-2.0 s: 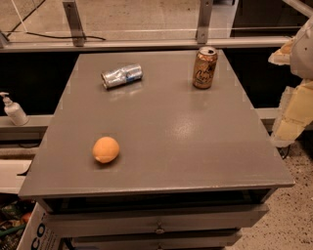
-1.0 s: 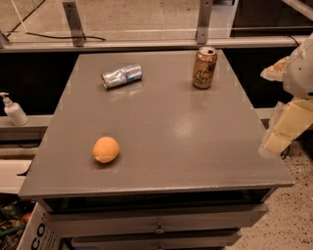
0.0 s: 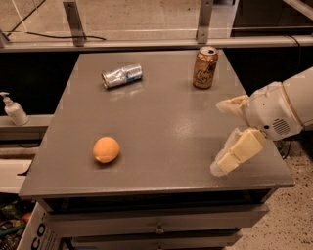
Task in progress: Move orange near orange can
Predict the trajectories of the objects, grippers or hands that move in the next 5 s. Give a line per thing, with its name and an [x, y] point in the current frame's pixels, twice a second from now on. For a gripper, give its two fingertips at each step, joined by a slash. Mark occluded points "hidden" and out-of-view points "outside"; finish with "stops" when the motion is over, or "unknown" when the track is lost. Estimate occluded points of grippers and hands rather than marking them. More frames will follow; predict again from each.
robot gripper: [219, 105]/[216, 172] [217, 105]/[215, 172] [216, 105]/[214, 172] [208, 109]/[203, 173] [180, 107]/[172, 168] [162, 106]/[151, 170] [151, 109]/[138, 177] [142, 111]/[125, 180] [132, 118]/[111, 187] [121, 126]/[100, 185] [108, 137]/[95, 166]

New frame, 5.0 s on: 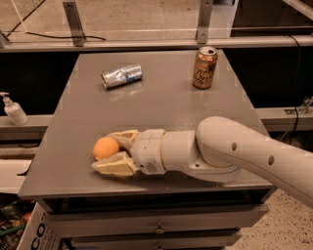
orange fruit: [106, 149] [107, 146] [123, 133] [141, 121] [157, 116] [165, 113] [180, 108] [192, 98] [201, 93] [208, 89] [211, 86]
robot gripper: [108, 137]/[95, 166] [109, 134]/[96, 158] [125, 122]/[112, 144] [144, 110]/[130, 132] [160, 106]/[146, 126] [168, 103]/[154, 123] [183, 100]/[170, 118] [194, 90]/[181, 107] [202, 85]/[190, 100] [209, 82]/[196, 97] [212, 80]/[200, 93]

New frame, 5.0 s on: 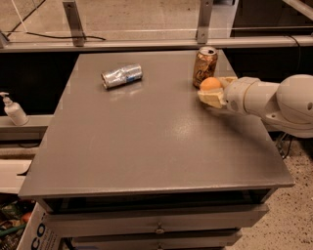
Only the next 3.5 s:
robot gripper: [212, 80]/[200, 93] [213, 79]/[200, 92] [212, 79]/[199, 92] [222, 76]/[193, 100] [235, 73]/[190, 108] [241, 74]/[195, 108] [252, 73]/[207, 109] [265, 75]/[220, 111]

